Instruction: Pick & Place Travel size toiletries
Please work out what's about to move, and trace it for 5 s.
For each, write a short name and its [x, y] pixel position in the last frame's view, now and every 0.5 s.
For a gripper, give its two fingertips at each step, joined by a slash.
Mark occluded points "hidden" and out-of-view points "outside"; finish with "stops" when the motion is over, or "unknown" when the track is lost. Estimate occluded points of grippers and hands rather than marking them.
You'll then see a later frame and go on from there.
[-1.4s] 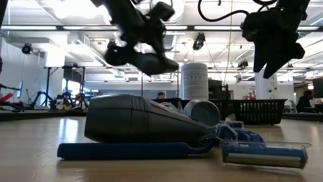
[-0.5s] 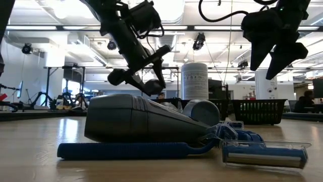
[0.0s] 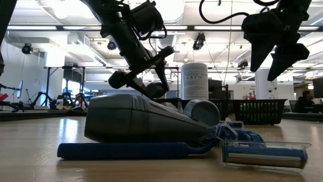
silver travel bottle: [167, 115] [167, 115] [167, 115] [166, 112] [164, 107] [162, 99] [159, 82] hidden hidden hidden hidden
silver travel bottle: [200, 117] [200, 117] [200, 117] [200, 117] [199, 117] [199, 117] [199, 117] [199, 117] [199, 117] [198, 117] [193, 117]
robot's left gripper: [157, 95]/[171, 86] [162, 87]/[182, 70] [149, 93]/[172, 75] [153, 109]/[179, 94] [162, 126]/[191, 116] [163, 87]/[184, 77] [158, 89]/[171, 85] [151, 97]/[166, 94] [171, 71]/[191, 56] [191, 103]/[227, 81] [191, 119]/[225, 102]
robot's right gripper: [253, 72]/[269, 81] [254, 73]/[270, 81] [255, 73]/[270, 81] [258, 74]/[270, 81] [261, 77]/[272, 84] [261, 75]/[271, 82] [257, 69]/[267, 77] [255, 70]/[268, 79] [255, 70]/[269, 79] [262, 74]/[272, 82] [266, 74]/[277, 83]

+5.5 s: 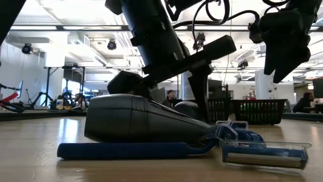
silver travel bottle: [188, 117] [185, 55] [169, 83] [168, 93] [167, 97] stops
silver travel bottle: [147, 120] [147, 120] [147, 120] [147, 120] [147, 120] [147, 120] [150, 120] [154, 120] [159, 119] [159, 118] [156, 54]
robot's left gripper: [188, 123]/[215, 112] [182, 64]/[203, 50] [166, 86]/[180, 81] [161, 93]/[176, 88] [162, 91]/[186, 80] [148, 57]/[137, 18] [140, 78]/[157, 42] [142, 108]/[164, 90] [155, 116]/[179, 107] [169, 118]/[186, 111] [157, 62]/[175, 50]

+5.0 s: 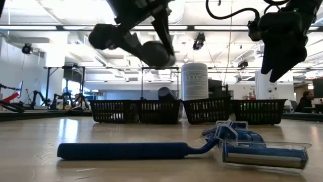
silver travel bottle: [167, 97] [167, 97] [174, 97] [178, 97] stops
silver travel bottle: [156, 54] [152, 78] [154, 96] [156, 101] stops
blue disposable razor: [231, 132] [231, 132] [231, 132] [231, 132] [231, 132] [231, 132] [231, 132] [231, 132] [230, 132] [228, 132] [218, 93]
robot's left gripper: [157, 62]/[175, 50] [152, 86]/[166, 82] [150, 98]/[166, 93] [159, 84]/[178, 75] [173, 63]/[184, 38] [142, 96]/[131, 73] [107, 110]/[106, 87] [69, 30]/outside [79, 20]/outside [81, 29]/[82, 2] [95, 21]/outside
robot's right gripper: [263, 74]/[272, 82] [262, 74]/[271, 81] [265, 76]/[275, 82] [265, 75]/[275, 82] [264, 75]/[273, 82] [265, 70]/[274, 82] [308, 66]/[272, 84] [313, 82]/[260, 89] [253, 109]/[216, 105] [235, 133]/[209, 129] [233, 122]/[230, 121]

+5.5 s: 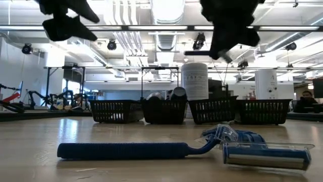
blue disposable razor: [208, 55] [210, 88] hidden hidden hidden hidden hidden hidden hidden hidden hidden
blue disposable razor: [258, 148] [258, 148] [258, 148] [258, 148] [258, 148] [254, 147] [249, 147] [244, 147] [271, 106] [233, 79] [213, 85]
blue disposable razor: [148, 147] [148, 147] [148, 147] [148, 147] [148, 147] [144, 147] [138, 147] [133, 147] [135, 148] stops
robot's left gripper: [97, 36]/[99, 17] [96, 42]/[98, 24] [93, 44]/[95, 25] [107, 31]/[107, 1] [80, 66]/[72, 18] [42, 59]/[8, 10] [5, 58]/outside [13, 64]/outside [44, 62]/[30, 39] [63, 78]/[56, 65] [70, 80]/[66, 69]
robot's right gripper: [213, 57]/[214, 58] [206, 89]/[209, 90] [205, 95]/[211, 97] [209, 83]/[222, 90] [296, 81]/[265, 88] [274, 95]/[228, 95] [262, 137]/[220, 129] [261, 144]/[253, 143] [295, 105]/[290, 105] [235, 79]/[238, 80] [210, 84]/[213, 85]

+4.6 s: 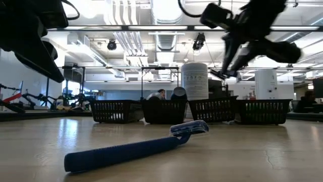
blue disposable razor: [223, 74] [211, 87] hidden hidden hidden hidden hidden hidden hidden hidden hidden
blue disposable razor: [137, 148] [137, 148] [137, 148] [137, 148] [137, 148] [137, 148] [154, 130] [182, 102] [210, 73] hidden hidden
robot's left gripper: [65, 79]/[59, 67] [69, 80]/[66, 69] [69, 80]/[66, 68] [68, 80]/[65, 68] [70, 73]/[66, 56] [66, 71]/[61, 50] [66, 72]/[60, 52] [70, 71]/[66, 52] [72, 70]/[69, 51] stops
robot's right gripper: [225, 75]/[228, 77] [211, 87]/[214, 88] [214, 98]/[221, 101] [203, 61]/[210, 71] [195, 66]/[183, 76] [178, 120]/[157, 115] [193, 155]/[177, 150] [221, 143]/[217, 143] [209, 82]/[211, 83] [215, 83]/[218, 84] [215, 96]/[219, 98]

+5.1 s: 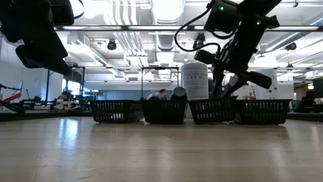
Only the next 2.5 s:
robot's left gripper: [73, 69]/[71, 50] [74, 66]/[73, 44] [75, 37]/[71, 9] [83, 1]/outside [69, 22]/outside [73, 40]/[60, 21]
robot's right gripper: [213, 98]/[220, 100] [190, 67]/[205, 76] outside/[185, 8] outside/[190, 3] outside/[234, 23] outside/[251, 25]

